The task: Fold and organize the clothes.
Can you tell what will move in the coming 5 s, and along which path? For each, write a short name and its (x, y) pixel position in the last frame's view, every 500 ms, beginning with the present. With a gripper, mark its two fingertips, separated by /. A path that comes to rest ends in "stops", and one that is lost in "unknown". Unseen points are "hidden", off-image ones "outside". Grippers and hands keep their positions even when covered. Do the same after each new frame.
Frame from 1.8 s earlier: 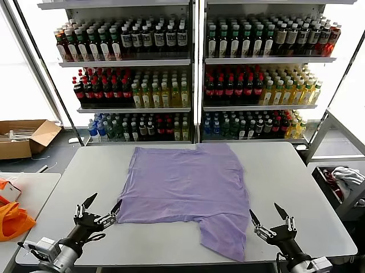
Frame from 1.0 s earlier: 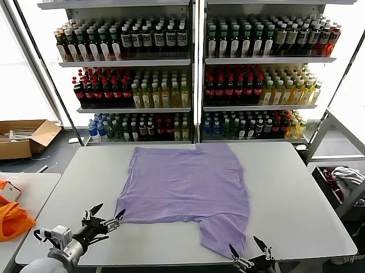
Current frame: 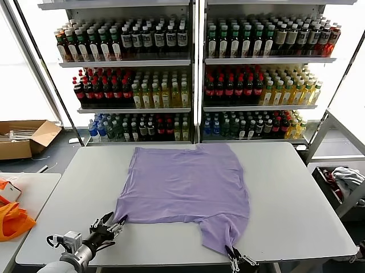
purple T-shirt: (189, 189) (190, 188) (188, 192) (190, 201) (189, 197) (189, 191) (191, 186) (191, 186) (191, 186) (191, 186) (191, 191)
robot's left gripper: (113, 215)/(125, 217) (120, 217)/(122, 218) (118, 218)/(119, 218) (116, 229)/(117, 229) (119, 218)/(121, 219) (124, 196)/(125, 196) (123, 184)/(129, 184) (117, 193)/(135, 196) (121, 201)/(137, 203) (126, 204)/(131, 204) (126, 209)/(127, 209)
robot's right gripper: (230, 250)/(228, 250) (227, 243)/(225, 244) (233, 242)/(231, 243) (245, 248)/(244, 249) (249, 210)/(248, 211) (243, 186)/(241, 186) (238, 184)/(231, 186) (262, 194)/(242, 199) (264, 213)/(245, 215) (253, 218)/(248, 219) (251, 222)/(249, 222)

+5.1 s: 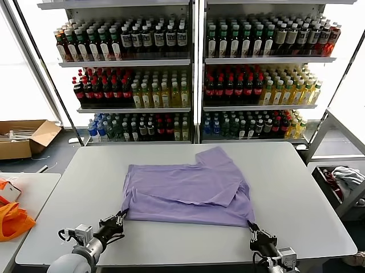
purple T-shirt: (191, 192) (189, 206) (188, 213) (188, 213) (188, 213) (188, 213) (188, 213) (188, 213) (186, 211) (186, 209) (186, 208)
robot's left gripper: (125, 211)/(126, 212) (118, 228)/(120, 229) (105, 230)/(116, 231) (97, 220)/(120, 223) (97, 205)/(119, 209) (101, 193)/(121, 198) (109, 183)/(126, 188) (116, 180)/(132, 185) (123, 185)/(132, 188) (125, 184)/(126, 184) (122, 178)/(123, 178)
robot's right gripper: (251, 223)/(250, 223) (254, 239)/(252, 240) (264, 241)/(253, 243) (281, 220)/(256, 225) (280, 195)/(256, 201) (258, 172)/(239, 180) (231, 161)/(216, 169) (224, 160)/(210, 168) (216, 163)/(208, 168) (213, 162)/(212, 162) (222, 157)/(220, 157)

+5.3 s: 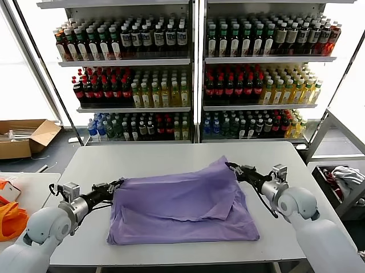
purple T-shirt: (186, 207) (188, 216) (189, 219) (189, 219) (189, 219) (188, 219) (174, 219) (129, 213) (117, 210) (131, 212) (135, 214)
robot's left gripper: (121, 181)/(122, 182) (125, 206)/(127, 206) (113, 208)/(123, 213) (101, 201)/(124, 206) (105, 217)/(128, 217) (115, 226)/(128, 225) (112, 222)/(113, 222) (57, 194)/(59, 194) (69, 174)/(71, 174) (122, 183)/(124, 184) (146, 198)/(152, 200)
robot's right gripper: (229, 168)/(228, 168) (235, 196)/(233, 196) (253, 193)/(242, 198) (291, 192)/(268, 197) (306, 197)/(280, 202) (308, 199)/(282, 203) (305, 200)/(279, 203) stops

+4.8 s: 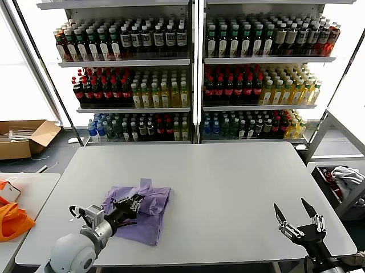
purple T-shirt: (135, 214) (135, 214) (135, 214) (135, 214) (135, 214) (134, 214) (91, 205) (68, 198) (113, 201) (153, 198) (154, 201)
robot's left gripper: (142, 193)/(144, 194) (146, 200)/(159, 206) (116, 185)/(137, 191) (96, 195)/(117, 195) (102, 206)/(116, 204) (108, 207)/(111, 207) (71, 191)/(73, 191) (38, 170)/(40, 170) (136, 192)/(138, 192) (161, 172)/(168, 170) (141, 168)/(159, 163)
robot's right gripper: (302, 200)/(275, 205) (302, 200)/(275, 204) (299, 201)/(273, 206) (298, 200)/(272, 204) (294, 196)/(268, 201) (295, 193)/(269, 199) (296, 192)/(270, 198) (296, 193)/(270, 198) (299, 202)/(273, 207) (278, 205)/(253, 211) (232, 196)/(211, 199)

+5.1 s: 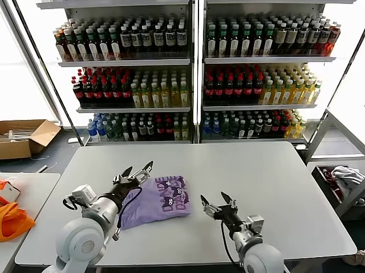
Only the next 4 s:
purple T-shirt: (155, 201) (153, 201) (153, 202) (184, 206) (204, 205) (208, 205) stops
robot's left gripper: (133, 168)/(152, 163) (115, 174)/(135, 168) (111, 180)/(131, 174) (109, 182)/(129, 176) (110, 182)/(130, 176) (110, 181)/(131, 176) (107, 186)/(128, 180) (110, 186)/(131, 181) (109, 185)/(130, 183)
robot's right gripper: (220, 194)/(200, 196) (185, 194)/(172, 196) (182, 198)/(180, 198) (212, 198)/(210, 199) (247, 192)/(239, 194) (240, 180)/(220, 187) (211, 190)/(191, 198) (222, 177)/(201, 183) (288, 168)/(263, 171)

